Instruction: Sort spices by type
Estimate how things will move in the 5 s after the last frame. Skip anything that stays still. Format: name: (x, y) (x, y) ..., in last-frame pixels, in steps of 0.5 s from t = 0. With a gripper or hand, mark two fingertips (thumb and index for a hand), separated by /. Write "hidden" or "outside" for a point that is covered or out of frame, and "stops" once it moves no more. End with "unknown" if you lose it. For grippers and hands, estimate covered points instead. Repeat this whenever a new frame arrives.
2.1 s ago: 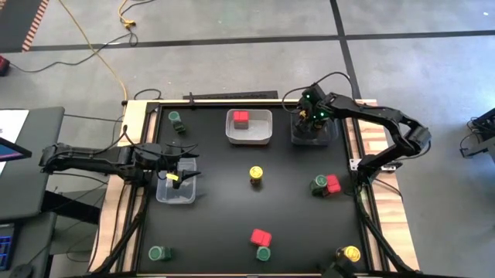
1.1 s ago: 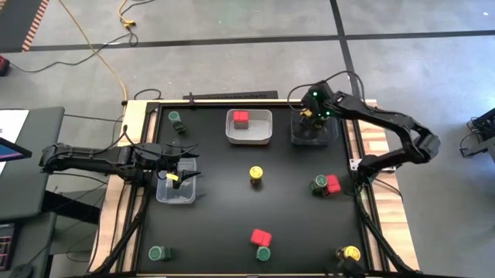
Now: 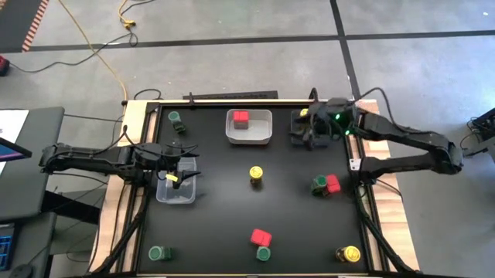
red-lidded spice tin: (331, 186) (331, 186) (331, 186) (331, 186) (331, 186) hidden (331, 186) (331, 185) (331, 185) (336, 185) (331, 173)
robot's right gripper: (287, 135)/(293, 122) (260, 152)/(265, 137) (284, 163)/(296, 152) (307, 174)/(322, 167) (316, 186)/(331, 178) (331, 199)/(347, 192) (330, 192)/(345, 186) (327, 188)/(342, 183) (328, 188)/(339, 184) (336, 193)/(347, 189) (328, 179)/(339, 175)

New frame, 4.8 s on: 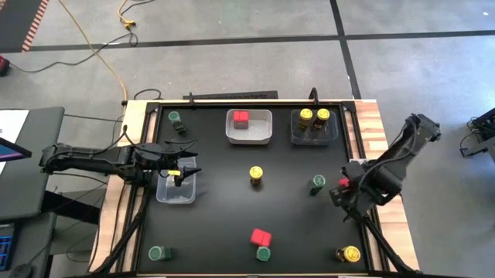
red-lidded spice tin: (345, 185) (311, 154) (275, 121) (261, 119) stops
human hand: outside outside outside outside (292, 276)/(289, 270) (291, 276)/(288, 269) (290, 276)/(286, 268) (288, 276)/(284, 265) (288, 276)/(284, 263) (288, 276)/(283, 262) outside
robot's right gripper: (341, 192)/(353, 188) (307, 158)/(317, 151) (276, 127)/(280, 118) (262, 121)/(263, 111) (261, 126)/(261, 116) (260, 125)/(260, 116) (260, 124)/(260, 115) (258, 123)/(258, 114) (259, 125)/(259, 113) (258, 123)/(259, 108) (263, 108)/(270, 95)

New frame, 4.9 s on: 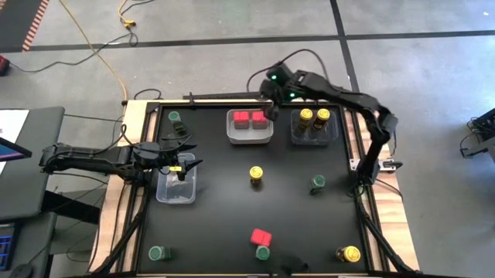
robot's left gripper: (198, 146)/(202, 160) (198, 146)/(202, 160) (197, 154)/(200, 167) (197, 164)/(205, 177) (201, 202)/(207, 219) (177, 227)/(176, 249) (172, 233)/(171, 255) (169, 234)/(170, 256) (166, 237)/(165, 257) (160, 242)/(157, 263) (161, 245)/(159, 263)
robot's right gripper: (260, 110)/(265, 95) (269, 133)/(280, 124) (279, 182)/(293, 174) (302, 198)/(316, 188) (317, 207)/(329, 192) (314, 206)/(328, 194) (311, 203)/(325, 193) stops

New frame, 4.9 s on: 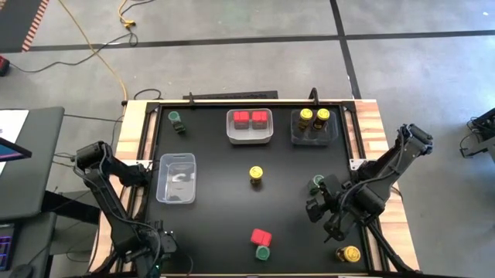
green-capped spice jar: hidden hidden hidden (176, 208) (177, 191) (177, 174) (177, 164) stops
robot's left gripper: (161, 245)/(159, 264) (160, 248)/(159, 260) (174, 238)/(175, 250) (177, 181)/(176, 191) (173, 166)/(172, 176) (175, 162)/(174, 171) stops
robot's right gripper: (307, 201)/(322, 193) (308, 202)/(322, 193) (307, 205)/(320, 193) (305, 206)/(318, 194) (297, 197)/(312, 188) (291, 189)/(307, 183) stops

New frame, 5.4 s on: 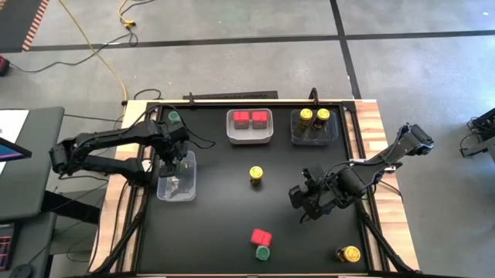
robot's left gripper: (175, 158)/(174, 170) (172, 158)/(171, 172) (174, 151)/(174, 166) (173, 146)/(173, 161) (181, 138)/(185, 153) (191, 126)/(199, 139) (185, 114)/(194, 125) (183, 107)/(187, 121) (181, 108)/(184, 121) (177, 112)/(180, 124) (178, 117)/(180, 129)
robot's right gripper: (290, 190)/(305, 183) (290, 190)/(305, 183) (290, 190)/(305, 183) (290, 190)/(305, 183) (290, 190)/(305, 183) (291, 191)/(304, 179) (289, 185)/(303, 175) (285, 179)/(299, 170) stops

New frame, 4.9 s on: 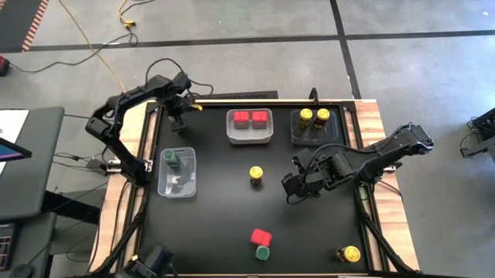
green-capped spice jar: (177, 121) (177, 121) (179, 115) (186, 121) (184, 154) (180, 164) stops
robot's left gripper: (178, 116)/(181, 128) (177, 117)/(179, 126) (178, 112)/(180, 119) (189, 112)/(191, 121) (190, 143)/(191, 153) (183, 152)/(183, 162) (186, 156)/(185, 166) stops

